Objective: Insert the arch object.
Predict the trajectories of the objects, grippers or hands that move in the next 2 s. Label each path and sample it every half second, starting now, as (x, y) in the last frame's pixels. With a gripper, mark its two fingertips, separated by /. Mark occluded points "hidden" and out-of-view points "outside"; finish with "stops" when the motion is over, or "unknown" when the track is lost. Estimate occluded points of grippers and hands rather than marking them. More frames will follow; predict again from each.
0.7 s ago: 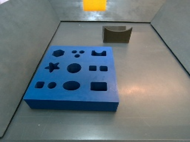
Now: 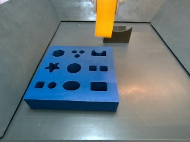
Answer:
yellow arch block: (105, 17) (101, 34) (99, 39) (100, 44) (101, 50)
robot gripper: (95, 12)/(117, 14) (91, 32)/(111, 33) (89, 37)/(108, 38) (91, 43)/(109, 45) (93, 50)/(110, 51)

